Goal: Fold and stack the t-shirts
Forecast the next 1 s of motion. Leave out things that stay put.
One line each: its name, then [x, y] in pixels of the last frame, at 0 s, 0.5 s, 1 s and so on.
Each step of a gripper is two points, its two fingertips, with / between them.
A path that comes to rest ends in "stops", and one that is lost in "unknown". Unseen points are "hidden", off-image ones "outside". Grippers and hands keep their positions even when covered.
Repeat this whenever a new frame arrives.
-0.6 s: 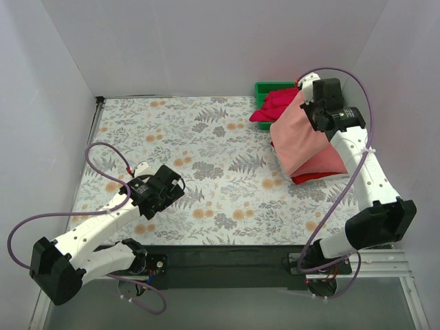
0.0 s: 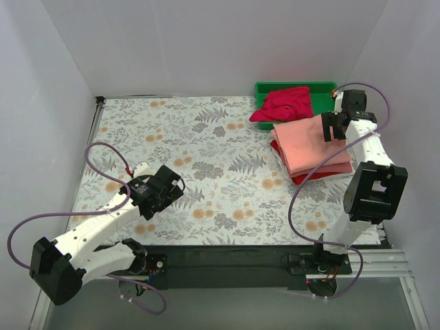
robot's left gripper: [154, 210]/[176, 194] [154, 210]/[175, 194] [147, 197]/[167, 179]
robot's right gripper: [331, 139]/[354, 135] [331, 128]/[358, 129] [307, 177]/[330, 183]

